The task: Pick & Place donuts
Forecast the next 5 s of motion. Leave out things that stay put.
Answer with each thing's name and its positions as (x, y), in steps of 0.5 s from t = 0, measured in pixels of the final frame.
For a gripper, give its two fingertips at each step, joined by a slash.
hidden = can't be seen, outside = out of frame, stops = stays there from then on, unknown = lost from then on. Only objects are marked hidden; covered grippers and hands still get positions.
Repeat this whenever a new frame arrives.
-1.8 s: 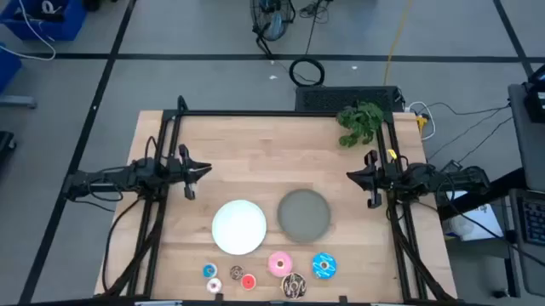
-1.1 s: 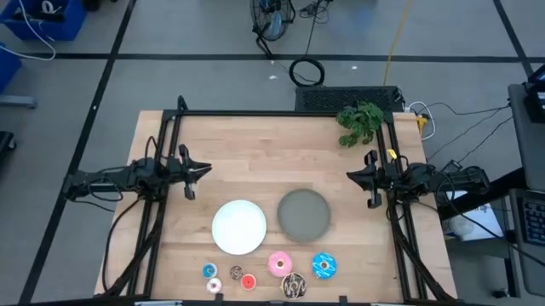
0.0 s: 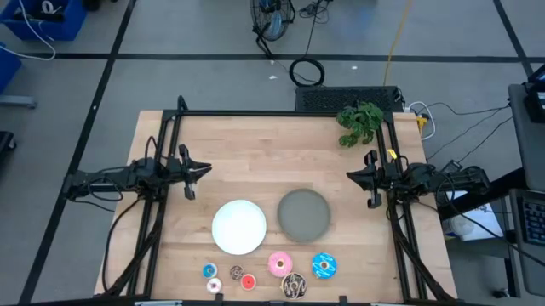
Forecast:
robot's left gripper: (212, 164)/(213, 167) (212, 164)/(213, 167) (212, 164)/(213, 167) (212, 164)/(213, 167) (212, 164)/(213, 167) (212, 164)/(213, 167) (212, 164)/(213, 167) (214, 173)/(214, 176) (220, 179)/(220, 179) (222, 228)/(222, 228) (236, 261)/(236, 269)

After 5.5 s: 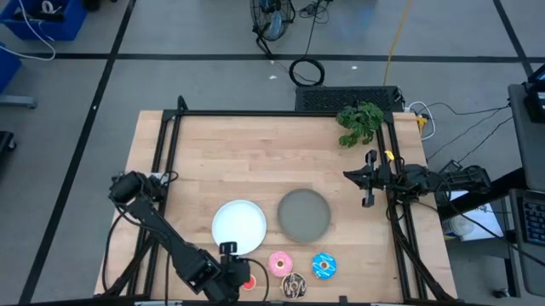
robot's left gripper: (246, 271)/(245, 285) (246, 275)/(244, 289) (242, 275)/(240, 289) (240, 275)/(238, 288) (240, 275)/(238, 288) (240, 276)/(239, 283) (236, 279)/(236, 281) (236, 244)/(236, 244) (251, 215)/(251, 215) (244, 217)/(244, 217) (246, 213)/(246, 215)

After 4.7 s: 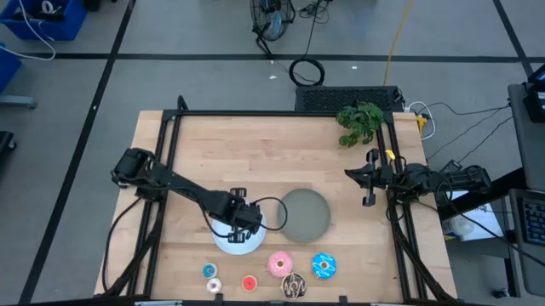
robot's left gripper: (246, 215)/(246, 216) (243, 214)/(243, 215) (242, 209)/(243, 220) (246, 214)/(247, 227) (226, 249)/(226, 250) (209, 263)/(210, 265) (211, 259)/(213, 266) (206, 257)/(210, 269) (209, 260)/(211, 271) (208, 260)/(211, 271) (210, 265)/(210, 267)

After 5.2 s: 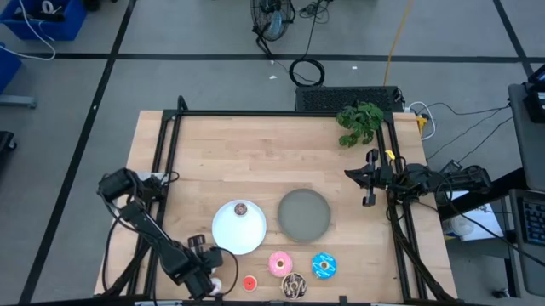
small blue donut: (209, 269) hidden hidden hidden hidden hidden hidden hidden hidden hidden (233, 229)
robot's left gripper: (210, 266)/(210, 267) (213, 256)/(213, 256) (223, 235)/(223, 236) (227, 233)/(227, 235) (229, 234)/(229, 235) (233, 226)/(233, 227) (233, 222)/(233, 222) (233, 221)/(234, 228) (231, 214)/(233, 228) (216, 229)/(216, 238) (222, 230)/(222, 230)

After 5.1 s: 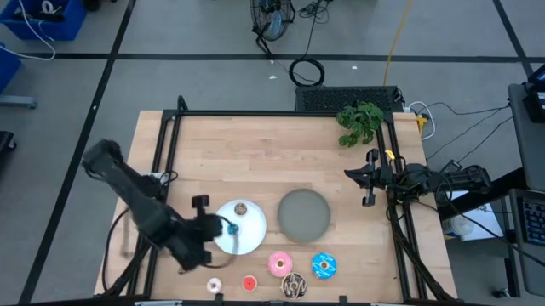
robot's left gripper: (224, 227)/(224, 227) (221, 239)/(221, 239) (229, 247)/(229, 248) (230, 248)/(230, 248) (235, 239)/(235, 239) (234, 239)/(234, 240) (238, 240)/(238, 241) (250, 269)/(249, 270) (243, 276)/(242, 282) (220, 281)/(220, 292) (214, 278)/(215, 288)
robot's right gripper: (345, 172)/(345, 172) (344, 173)/(344, 173) (343, 174)/(343, 174) (343, 180)/(343, 180) (341, 181)/(341, 181) (340, 183)/(340, 183) (340, 180)/(340, 180) stops

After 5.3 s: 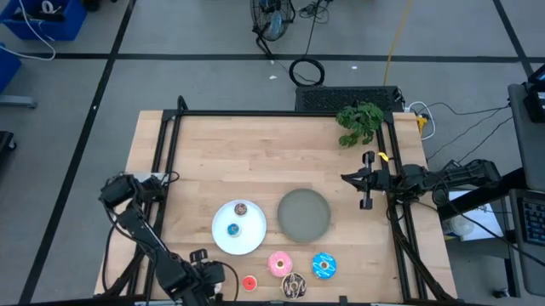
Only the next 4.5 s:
robot's left gripper: (214, 276)/(215, 288) (213, 276)/(214, 288) (216, 280)/(216, 280) (215, 265)/(215, 266) (209, 233)/(209, 234) (225, 226)/(226, 228) (255, 211)/(255, 213) (258, 218)/(258, 219) (257, 217)/(257, 221) (254, 207)/(256, 222)

